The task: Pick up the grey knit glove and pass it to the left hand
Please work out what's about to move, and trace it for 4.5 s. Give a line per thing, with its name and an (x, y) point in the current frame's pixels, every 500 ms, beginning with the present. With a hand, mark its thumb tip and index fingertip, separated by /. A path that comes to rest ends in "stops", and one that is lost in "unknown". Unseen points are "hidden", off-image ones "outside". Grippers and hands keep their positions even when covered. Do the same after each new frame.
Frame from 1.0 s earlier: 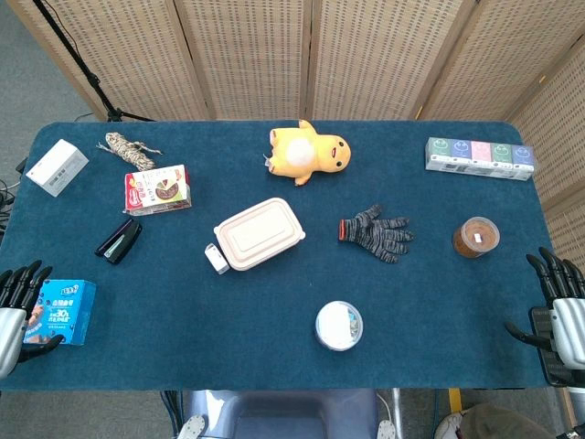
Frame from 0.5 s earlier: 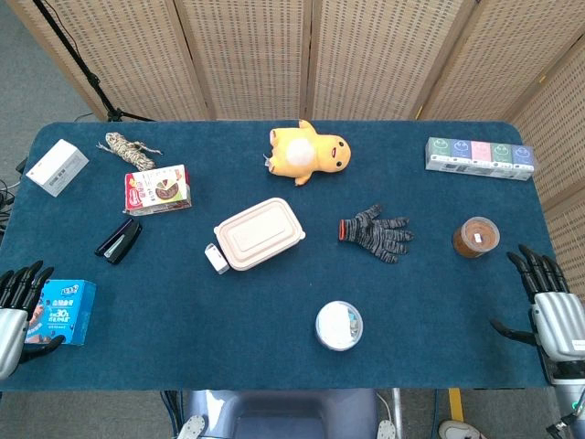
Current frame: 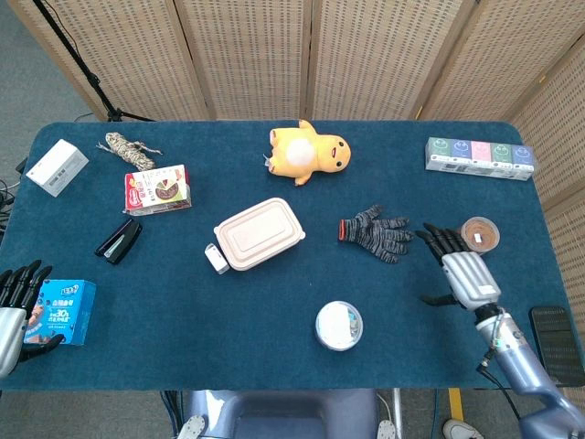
grey knit glove: (375, 234) (375, 234) (375, 234) (372, 239) (367, 249) (355, 258) (325, 270) (297, 276) (287, 279) (283, 281)
left robot hand: (63, 337)/(51, 267) (58, 333)/(45, 263) (58, 333)/(44, 263) (57, 333)/(44, 262) (61, 333)/(49, 263) (85, 329)/(84, 259) (136, 323)/(157, 258) (182, 327)/(220, 271) (209, 330)/(248, 278) (223, 331)/(256, 284)
right robot hand: (422, 299)/(416, 232) (385, 278)/(378, 219) (368, 269)/(366, 213) (361, 264)/(364, 220) (362, 261)/(364, 233) (351, 265)/(352, 239) (320, 275)/(319, 246) (292, 283)/(290, 250) (280, 286)/(280, 253) (276, 289)/(275, 255)

